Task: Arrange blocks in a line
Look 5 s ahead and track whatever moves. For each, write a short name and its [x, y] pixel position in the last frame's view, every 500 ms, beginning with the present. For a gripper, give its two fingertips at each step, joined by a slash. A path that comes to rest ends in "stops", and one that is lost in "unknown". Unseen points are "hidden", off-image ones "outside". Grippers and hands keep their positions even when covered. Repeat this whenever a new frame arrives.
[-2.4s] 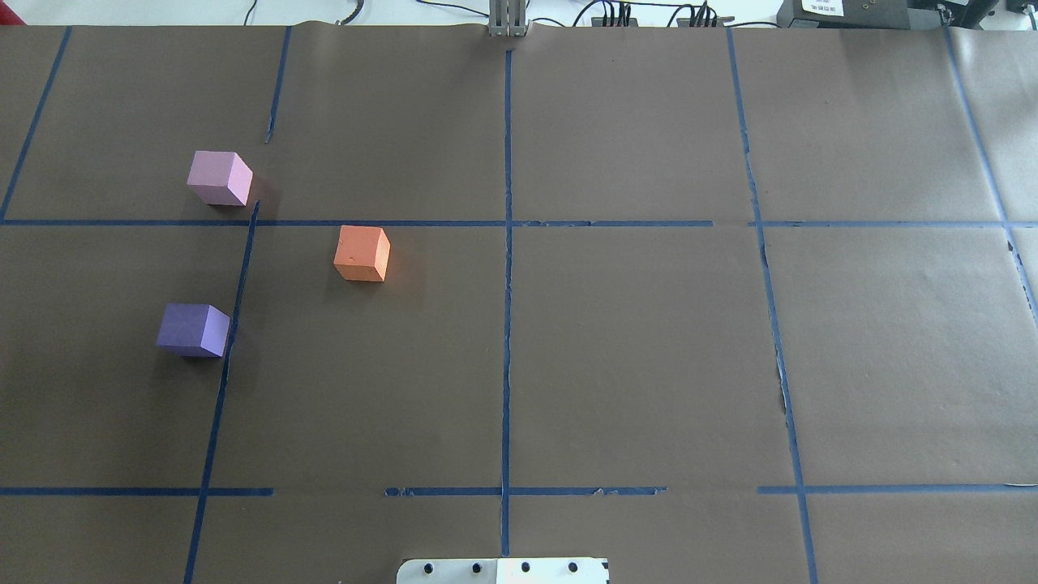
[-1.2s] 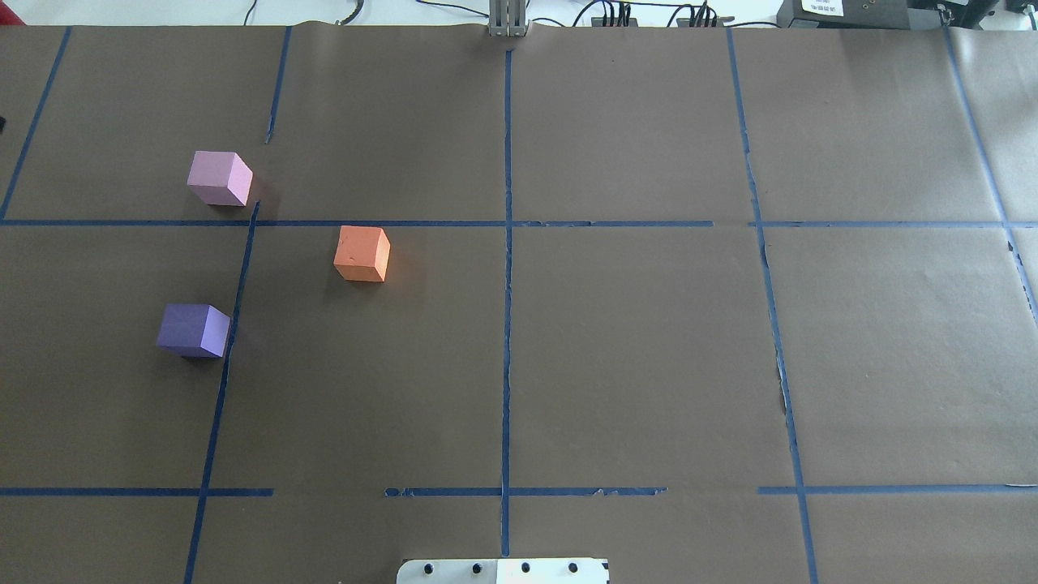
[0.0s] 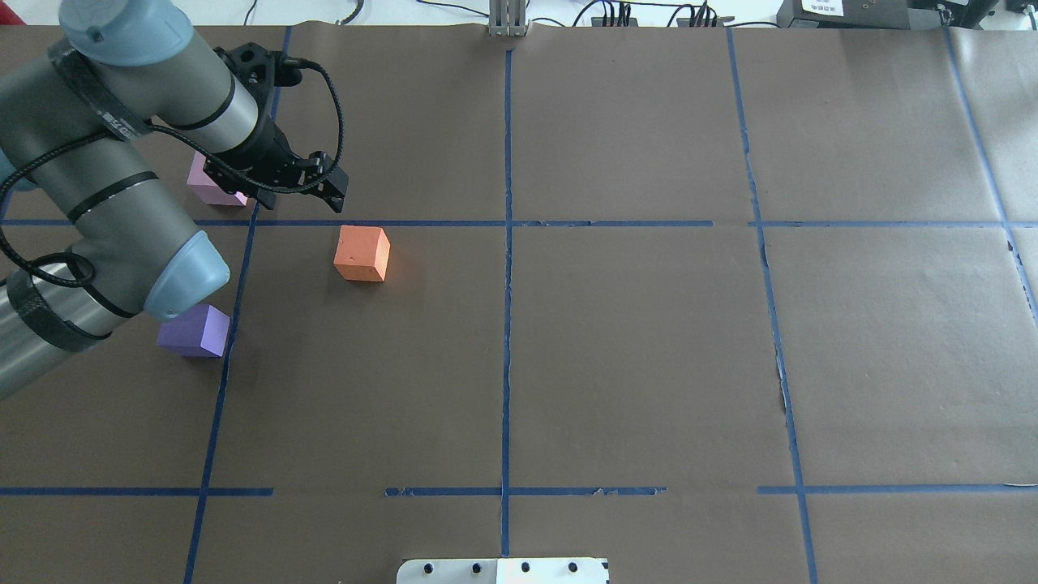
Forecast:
orange block: [362, 253] [362, 253] [362, 253] [362, 253] [362, 253] [362, 251] [331, 243] [247, 227] [180, 217] [181, 223] [192, 237]
robot's left gripper: [283, 209]/[344, 213] [307, 232]/[367, 235] [331, 252]/[390, 252] [328, 253]/[387, 254] [330, 259]/[387, 260] [342, 268]/[392, 269] [341, 244]/[377, 244] [244, 207]/[284, 208] [166, 235]/[205, 236] [173, 241]/[209, 240] [183, 253]/[219, 252]

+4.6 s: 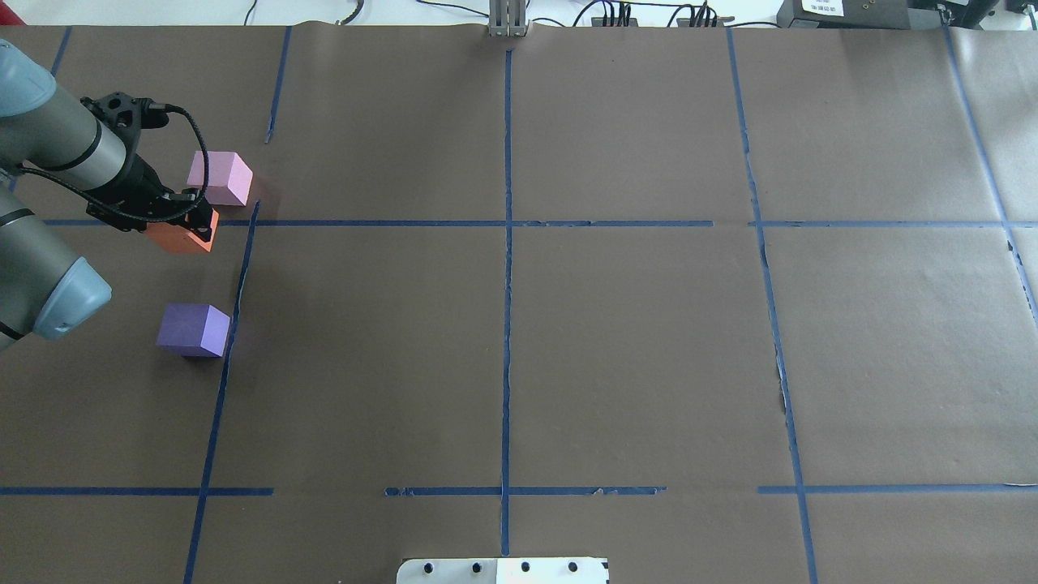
orange block: [182, 224] [194, 239] [207, 249] stops
robot's left gripper: [174, 242]/[211, 241] [184, 255]/[219, 253] [198, 265]/[232, 264] [199, 267]/[234, 266] [195, 269]/[230, 267] [195, 270]/[228, 268] [192, 269]/[231, 267] [180, 263]/[236, 260] [150, 239]/[207, 235] [114, 195]/[176, 189] outside/[32, 119]

